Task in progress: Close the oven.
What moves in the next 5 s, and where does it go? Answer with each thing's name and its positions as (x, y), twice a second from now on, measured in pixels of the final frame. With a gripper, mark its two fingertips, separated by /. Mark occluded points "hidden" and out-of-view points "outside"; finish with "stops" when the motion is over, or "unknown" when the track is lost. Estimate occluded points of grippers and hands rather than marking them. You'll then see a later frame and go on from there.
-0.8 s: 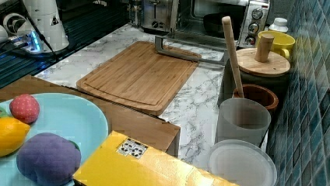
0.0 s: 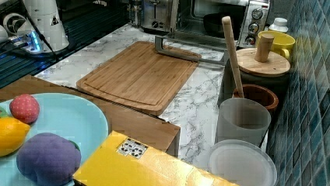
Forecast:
glass toaster oven door: (196, 45) (196, 45) (196, 45) (196, 45) (196, 45) (196, 45) (196, 45) (196, 44) (196, 44) (197, 42) (200, 33)
robot gripper: outside outside (159, 42)/(174, 41) (163, 49)/(177, 47) (166, 55)/(180, 53) (168, 56)/(182, 55) (170, 54)/(183, 55) (172, 54)/(184, 54) (174, 54)/(185, 54) (176, 53)/(186, 53) outside

